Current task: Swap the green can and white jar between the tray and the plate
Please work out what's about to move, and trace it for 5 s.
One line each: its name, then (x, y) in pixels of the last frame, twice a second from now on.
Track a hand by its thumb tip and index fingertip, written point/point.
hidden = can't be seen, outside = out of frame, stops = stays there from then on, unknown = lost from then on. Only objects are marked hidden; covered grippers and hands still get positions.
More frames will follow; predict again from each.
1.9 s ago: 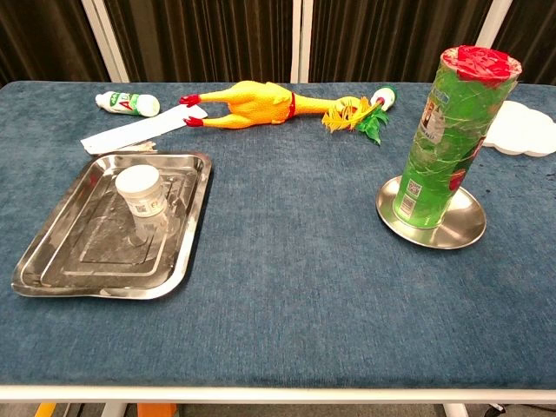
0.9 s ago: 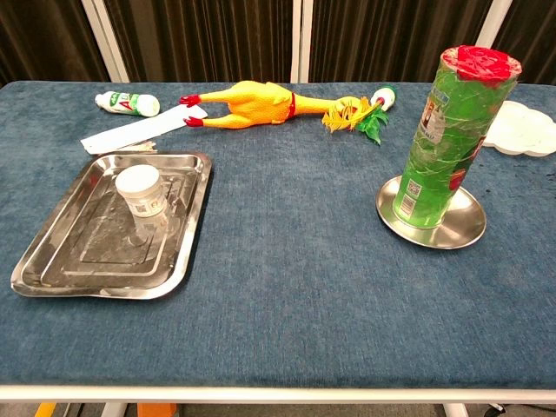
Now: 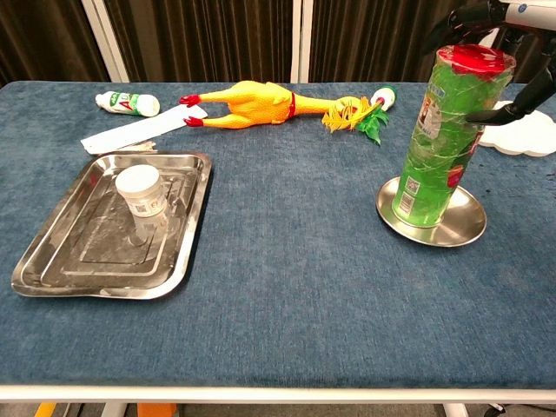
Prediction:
green can with red lid: (450, 136) (436, 89) (337, 96) (271, 109) stops
small white jar: (142, 190) (142, 190) (142, 190) (142, 190) (142, 190) (142, 190) (142, 190) (142, 190) (142, 190) (142, 190) (154, 192)
left robot hand: outside outside outside outside outside (11, 191)/(46, 113) (98, 193)/(139, 127) (118, 211)/(160, 155) (129, 213)/(167, 164) (137, 211)/(170, 175) (153, 208)/(180, 181)
right robot hand: (466, 118)/(425, 49) (452, 69)/(415, 3) (344, 75)/(306, 12) (271, 89)/(235, 28) (296, 90)/(265, 7) (464, 55)/(444, 0) outside outside outside outside outside

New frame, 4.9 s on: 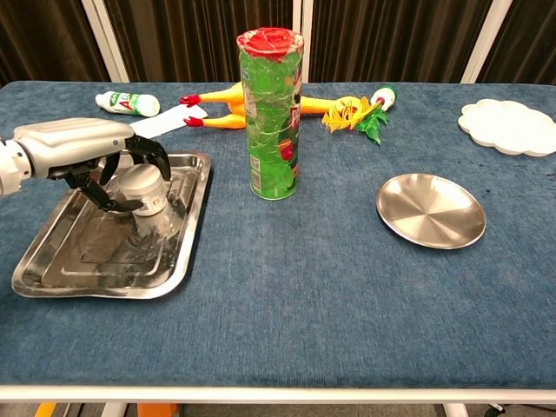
green can with red lid: (272, 113) (272, 113) (272, 113) (272, 113) (272, 113) (272, 113) (272, 113) (272, 113) (272, 113) (264, 97) (200, 85)
small white jar: (142, 189) (200, 203) (255, 217) (293, 234) (306, 248) stops
left robot hand: (142, 204)/(168, 178) (199, 222)/(229, 193) (252, 240)/(286, 209) (285, 254)/(324, 221) (266, 239)/(328, 175) (108, 133)/(142, 78) (151, 55)/(180, 12) (216, 64)/(253, 0) (253, 83)/(300, 13) (249, 71)/(296, 18) (180, 58)/(224, 6)

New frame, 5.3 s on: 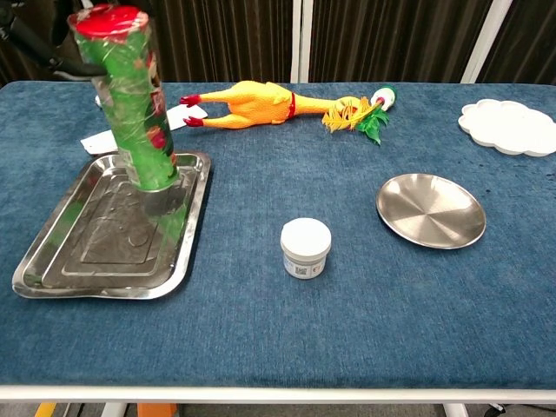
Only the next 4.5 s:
green can with red lid: (129, 96) (116, 123) stops
small white jar: (306, 248) (306, 248) (306, 248) (306, 248) (306, 248) (306, 248) (307, 245) (314, 231) (411, 186) (436, 204)
left robot hand: (106, 70)/(153, 13) (89, 99)/(137, 43) outside outside outside outside outside outside outside outside
right robot hand: outside outside outside outside (416, 260)/(335, 153) (342, 293)/(267, 206) (315, 270)/(263, 217) (321, 253)/(286, 221) (414, 205)/(385, 173) (447, 225)/(399, 155)

